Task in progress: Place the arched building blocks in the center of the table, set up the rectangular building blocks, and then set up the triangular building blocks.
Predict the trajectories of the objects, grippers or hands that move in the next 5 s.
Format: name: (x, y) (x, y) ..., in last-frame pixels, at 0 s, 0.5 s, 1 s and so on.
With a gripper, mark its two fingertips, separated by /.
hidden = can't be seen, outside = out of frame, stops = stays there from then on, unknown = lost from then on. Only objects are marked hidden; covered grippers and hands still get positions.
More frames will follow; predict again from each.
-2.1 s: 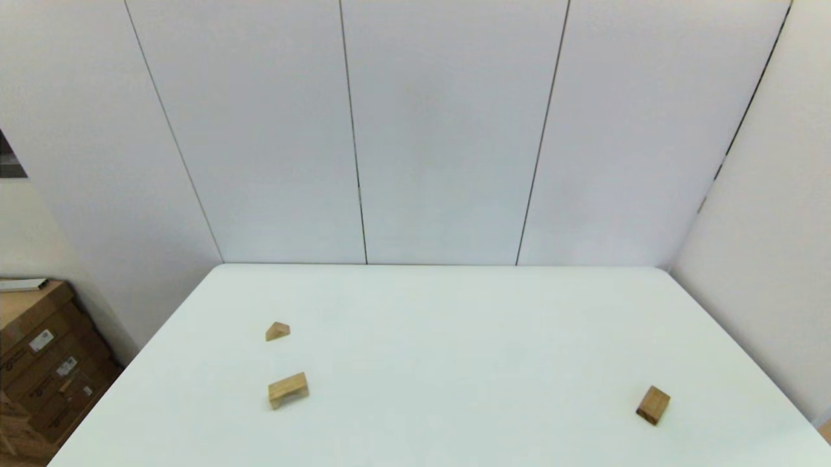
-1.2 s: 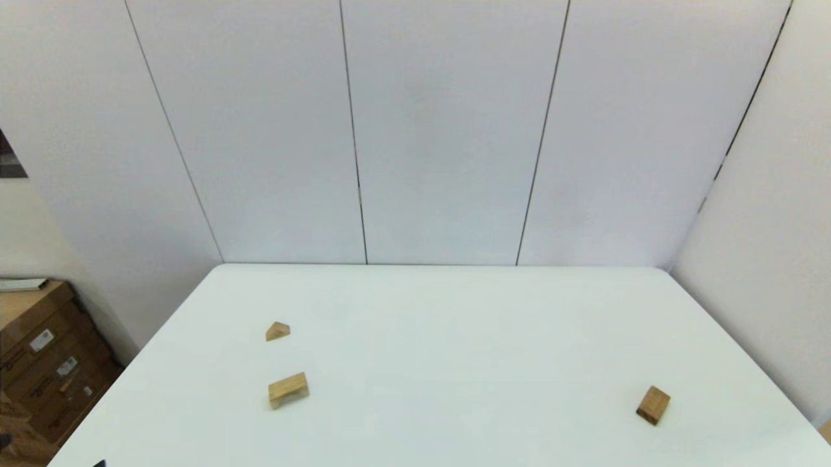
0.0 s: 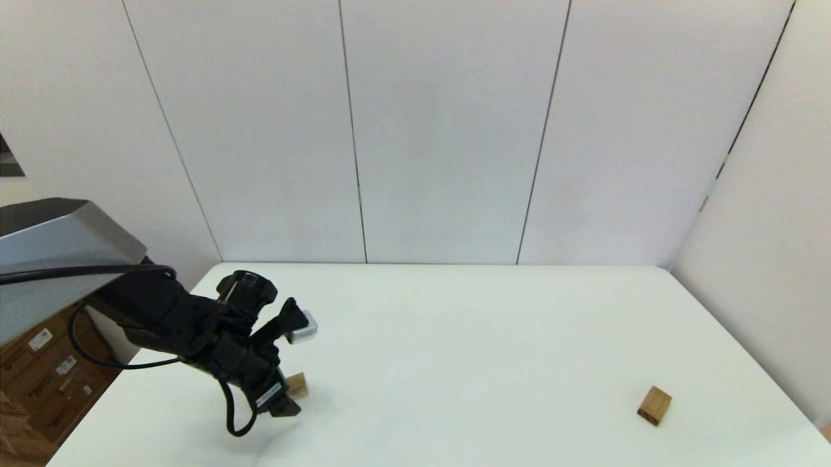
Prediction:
arched wooden block: (288, 390) (288, 390) (290, 391) (330, 387) (420, 406) (451, 452) (443, 458) stops
left gripper: (301, 410)/(278, 374) (298, 415)/(278, 377) (294, 402)/(283, 383) (330, 397)/(321, 378) (417, 417)/(412, 396) (445, 464)/(442, 441) (435, 466)/(434, 446) stops

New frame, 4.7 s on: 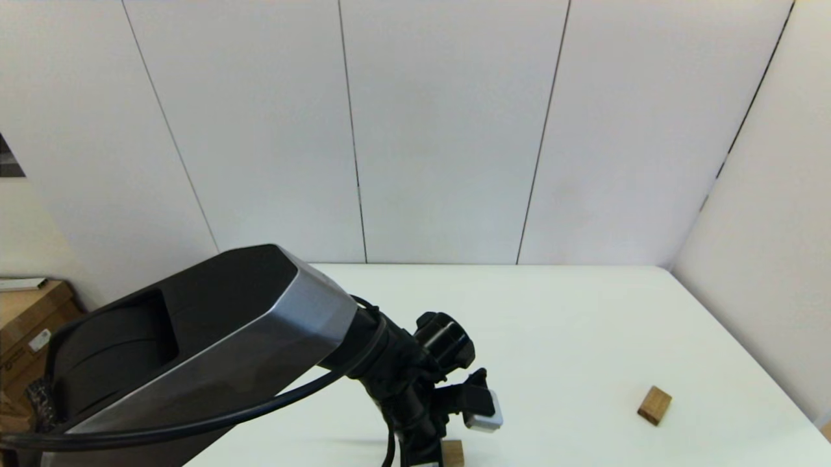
left gripper: (432, 466)/(432, 445) (431, 466)/(431, 447) (431, 466)/(430, 440) (432, 466)/(430, 429) (443, 440)/(431, 388) (298, 355)/(262, 271) outside outside outside outside outside

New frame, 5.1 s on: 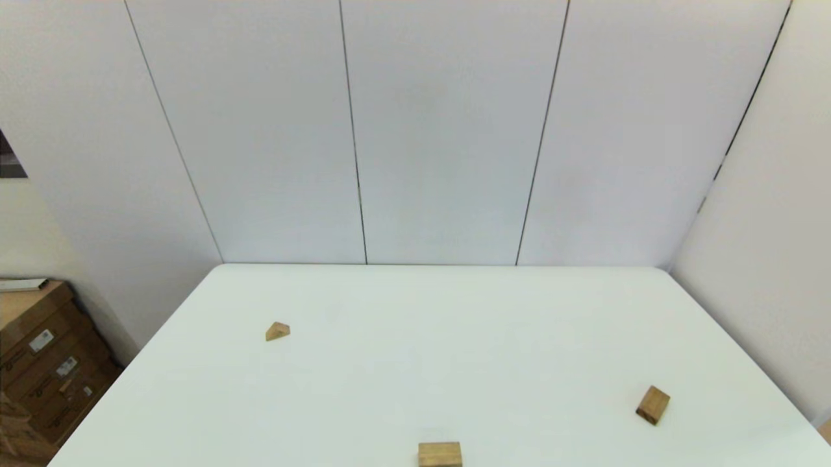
rectangular wooden block: (653, 405) (653, 405) (653, 405) (653, 405) (653, 405) (653, 405) (653, 405) (654, 405) (656, 407) (629, 391) (576, 393)
right gripper: outside outside (610, 396)/(687, 410) (604, 403)/(679, 432) (612, 395)/(684, 433) (620, 388)/(688, 429) (622, 390)/(689, 431) (627, 392)/(683, 428) (638, 398)/(673, 420) (616, 387)/(642, 398) (567, 394)/(590, 396)

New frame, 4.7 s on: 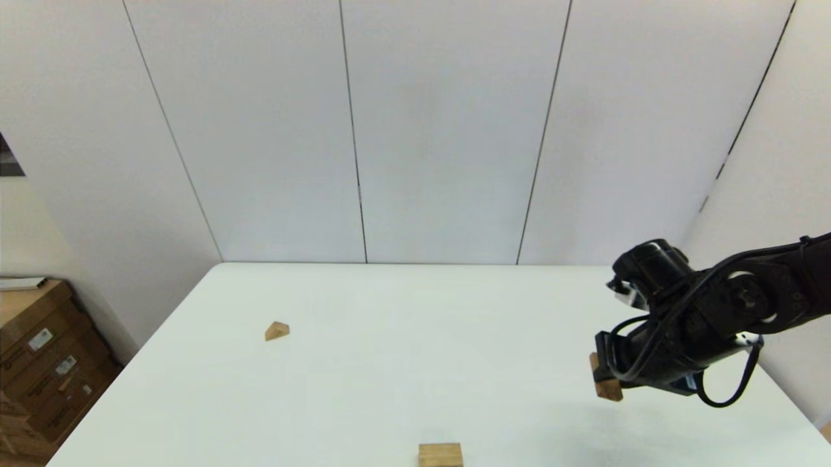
rectangular wooden block: (606, 377) (549, 407) (491, 436) (449, 457) (442, 458) (440, 455) (441, 448) (444, 445) (444, 448) stops
right gripper: (595, 376)/(622, 384) (542, 410)/(563, 407) (489, 444)/(503, 431) (452, 466)/(460, 448) (446, 466)/(452, 447) (446, 466)/(450, 443) (448, 460)/(451, 437) (450, 458)/(453, 435) (450, 461)/(451, 436) stops

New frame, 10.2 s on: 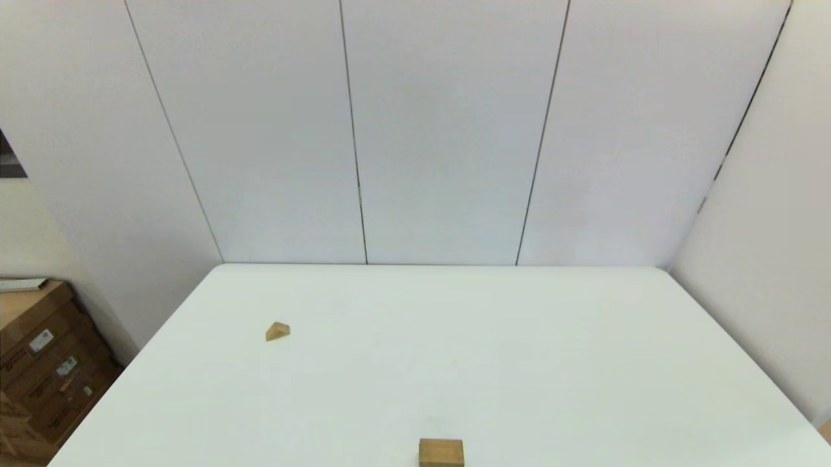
left gripper: outside outside (100, 432)/(3, 431) (207, 371)/(147, 358) (263, 347)/(226, 324) (272, 348)/(243, 322) (274, 341)/(252, 315) (283, 345)/(263, 317) stops

